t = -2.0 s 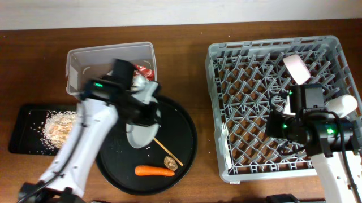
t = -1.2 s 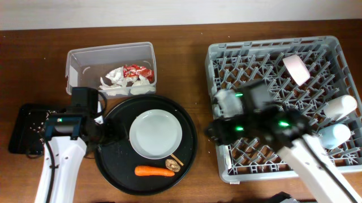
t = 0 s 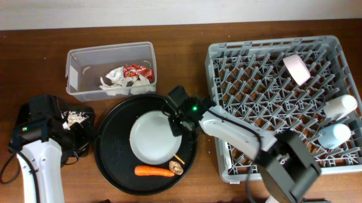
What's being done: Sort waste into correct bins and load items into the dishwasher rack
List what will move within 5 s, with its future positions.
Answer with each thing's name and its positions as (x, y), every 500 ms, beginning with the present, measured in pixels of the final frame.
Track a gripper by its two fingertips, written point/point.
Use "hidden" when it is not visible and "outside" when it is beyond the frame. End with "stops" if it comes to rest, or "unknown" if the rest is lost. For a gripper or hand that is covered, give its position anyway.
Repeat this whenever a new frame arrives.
pale grey plate: (156, 138) (247, 84) (266, 56) (255, 65) stops
wooden chopstick: (160, 142) (159, 142) (159, 143) (159, 143) (159, 143) (161, 142) (173, 139) (215, 129) (230, 127) stops
robot's left gripper: (69, 158)/(94, 137) (68, 158)/(94, 137) (69, 158)/(94, 137) (68, 157)/(94, 137) (70, 157)/(95, 136) (70, 157)/(95, 136) (70, 157)/(95, 136) (70, 157)/(95, 136) (78, 157)/(103, 136) (152, 183)/(170, 159) (144, 179)/(156, 162)
robot's right gripper: (178, 128)/(178, 128) (305, 55)/(306, 55) (287, 63)/(287, 63) (236, 78)/(261, 73) (170, 137)/(187, 124) (155, 145)/(164, 138) (172, 129)/(172, 128) (235, 114)/(235, 114) (226, 117)/(240, 115) (229, 116)/(248, 115) (229, 117)/(248, 115)

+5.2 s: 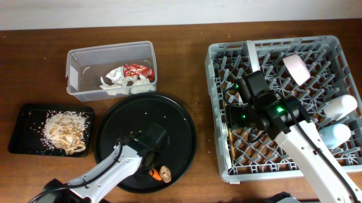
orange carrot: (147, 167) (101, 134) (74, 142) (48, 149) (48, 149) (48, 149) (48, 149) (48, 149) (48, 149) (48, 149) hidden
brown walnut-like food scrap: (165, 174) (161, 175) (161, 175) (161, 175) (161, 175) (161, 176) (160, 177) (144, 144) hidden hidden hidden
round black tray: (145, 143) (147, 143) (147, 143) (147, 143) (147, 143) (147, 143) (147, 143) (147, 143) (147, 143) (147, 143) (155, 145)
rectangular black tray with food scraps: (51, 130) (51, 130) (51, 130) (51, 130) (51, 130) (51, 130) (51, 130) (51, 130) (51, 130) (51, 130) (62, 135)
robot's left gripper: (143, 172)/(150, 164) (103, 134)/(107, 129) (42, 148)/(43, 142) (44, 151)/(49, 134) (120, 140)/(144, 134) (151, 176)/(174, 183) (155, 177)/(168, 181) (142, 140)/(149, 140) (42, 127)/(46, 121) (39, 144)/(47, 130) (99, 144)/(124, 133)
robot's right gripper: (229, 117)/(248, 115) (229, 117)/(248, 115) (230, 118)/(248, 117) (231, 119)/(249, 118) (231, 119)/(249, 118) (231, 120)/(249, 118) (231, 120)/(249, 118) (231, 120)/(249, 119) (231, 121)/(249, 119) (231, 121)/(249, 119) (248, 114)/(277, 120)

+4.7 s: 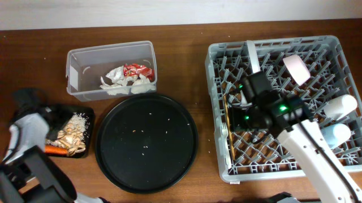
orange carrot: (48, 149) hidden hidden (60, 156) stops
round black tray: (147, 143) (158, 146) stops
rectangular black tray with food scraps: (51, 130) (66, 137) stops
robot's left gripper: (57, 132)/(69, 116) (98, 156)/(126, 147) (76, 148)/(110, 138) (74, 150)/(108, 141) (74, 150)/(108, 141) (74, 150)/(108, 141) (74, 150)/(108, 141) (75, 151)/(109, 143) (85, 126)/(117, 123) (89, 130)/(120, 128) (89, 130)/(120, 128)
robot's right gripper: (231, 121)/(250, 120) (250, 119)/(278, 123) (257, 108)/(287, 110) (267, 137)/(300, 138) (268, 135)/(301, 136) (255, 122)/(285, 121) stops

